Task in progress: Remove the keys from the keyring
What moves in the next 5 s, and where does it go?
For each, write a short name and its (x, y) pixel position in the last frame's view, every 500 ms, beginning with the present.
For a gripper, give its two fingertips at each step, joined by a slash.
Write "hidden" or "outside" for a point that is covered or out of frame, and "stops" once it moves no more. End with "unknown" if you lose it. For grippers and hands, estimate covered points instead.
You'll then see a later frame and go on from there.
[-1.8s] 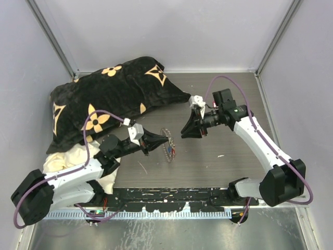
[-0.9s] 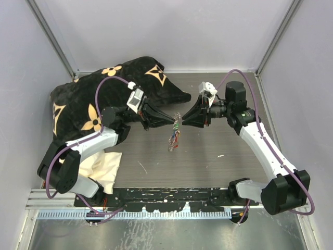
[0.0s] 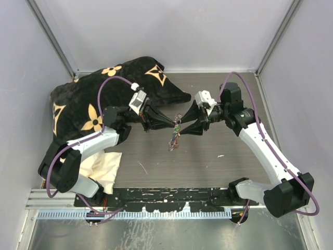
large metal keyring with colored key tags: (175, 132) (175, 132) (176, 133) (175, 134) (175, 136) (174, 142) (171, 146) stops
robot's left gripper: (175, 124)/(175, 125) (175, 123)/(175, 124) (175, 124)/(175, 124) (176, 124)/(175, 125) (174, 127)/(174, 128) (174, 137)/(174, 138) (173, 143)/(173, 144) (170, 141)/(170, 142) (169, 140)/(169, 141) (168, 138)/(168, 139) (168, 137)/(168, 137)
robot's right gripper: (180, 132)/(177, 123) (179, 132)/(178, 126) (179, 133)/(179, 130) (180, 130)/(180, 130) (181, 129)/(181, 129) (181, 134)/(180, 133) (180, 141)/(180, 140) stops

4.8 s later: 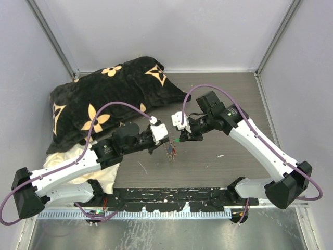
large metal keyring with colored key tags: (170, 145) (169, 145) (169, 145) (169, 143) (173, 144) (175, 145) stops
robot's left gripper: (168, 138)/(168, 138) (168, 137)/(169, 138) (169, 138)/(169, 138) (171, 137)/(172, 138) (173, 137)/(174, 137) (175, 138)/(175, 138) (176, 137)/(176, 138) (176, 137)/(176, 138) (176, 137)/(177, 138) (177, 138)/(177, 139) (177, 137)/(179, 142)
robot's right gripper: (180, 140)/(180, 140) (180, 140)/(180, 140) (180, 141)/(180, 141) (182, 145)/(181, 142) (185, 138)/(183, 130) (180, 137)/(179, 132) (179, 138)/(178, 133) (179, 137)/(178, 134) (179, 138)/(178, 136) (178, 137)/(178, 137) (181, 138)/(181, 138)

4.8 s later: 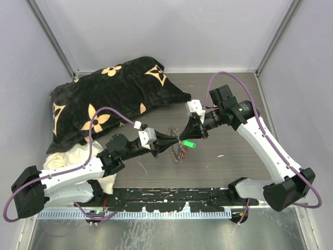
large metal keyring with colored key tags: (176, 144) (180, 145) (183, 146) (184, 146) (184, 146) (184, 147) (182, 147) (180, 147) (178, 147) stops
robot's left gripper: (178, 138)/(178, 140) (175, 139)/(177, 146) (180, 138)/(182, 144) (183, 136)/(185, 140) (184, 138)/(185, 141) (185, 140)/(186, 141) (183, 140)/(183, 141) (180, 138)/(180, 139) stops
robot's right gripper: (180, 138)/(180, 138) (183, 137)/(183, 137) (185, 138)/(185, 138) (186, 139)/(186, 139) (186, 139)/(186, 139) (186, 140)/(186, 140) (185, 142)/(183, 136) (185, 139)/(182, 128) (184, 139)/(183, 132) (184, 141)/(182, 134) (186, 145)/(183, 136)

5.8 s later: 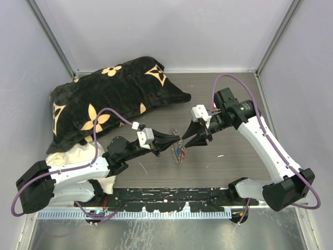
robot's right gripper: (184, 146)/(182, 139) (184, 148)/(181, 141) (184, 149)/(181, 142) (183, 152)/(180, 146) (184, 154)/(180, 145) (187, 136)/(187, 133) (185, 136)/(185, 134) (184, 140)/(183, 137) (183, 141)/(182, 138) (183, 140)/(182, 137) (183, 138)/(182, 135)

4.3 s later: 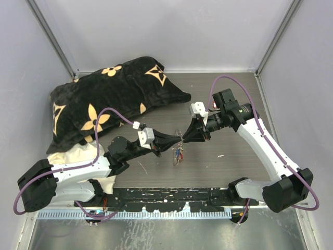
large metal keyring with colored key tags: (178, 148) (178, 148) (175, 154) (169, 165) (168, 166) (168, 166) (168, 166) (168, 166) (168, 166) (170, 160) (175, 149)
robot's left gripper: (181, 137)/(181, 138) (181, 137)/(181, 138) (181, 138)/(181, 138) (180, 137)/(181, 137) (177, 139)/(178, 139) (173, 154)/(177, 161) (163, 157)/(169, 164) (158, 156)/(165, 162) (156, 155)/(162, 162) (156, 157)/(162, 164) (162, 149)/(168, 161)
robot's right gripper: (183, 141)/(182, 138) (183, 139)/(182, 136) (182, 140)/(181, 136) (182, 142)/(181, 138) (187, 146)/(186, 140) (191, 153)/(190, 144) (187, 173)/(184, 167) (183, 172)/(181, 168) (182, 172)/(181, 171) (178, 163)/(178, 163) (176, 150)/(176, 150)

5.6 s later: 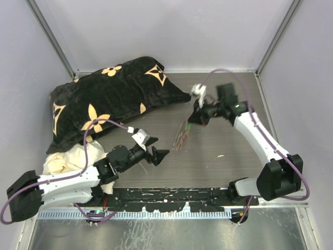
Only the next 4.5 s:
large metal keyring with colored key tags: (182, 135) (186, 118) (185, 122) (184, 126) (183, 134) (184, 136) (184, 131) (184, 131) (184, 135) (181, 139)
robot's left gripper: (158, 139)/(169, 150) (137, 136)/(148, 144) (143, 141)/(154, 149) (152, 139)/(163, 149) (161, 133)/(172, 148) (170, 125)/(183, 138) (174, 118)/(187, 128) (171, 118)/(180, 124) (169, 120)/(174, 129) (176, 126)/(177, 132)
robot's right gripper: (187, 121)/(187, 121) (202, 105)/(202, 105) (190, 113)/(190, 113) (189, 118)/(189, 118) (186, 124)/(186, 124) (184, 124)/(184, 124) (184, 123)/(184, 123) (184, 122)/(184, 122) (184, 127)/(184, 127) (183, 130)/(183, 130)

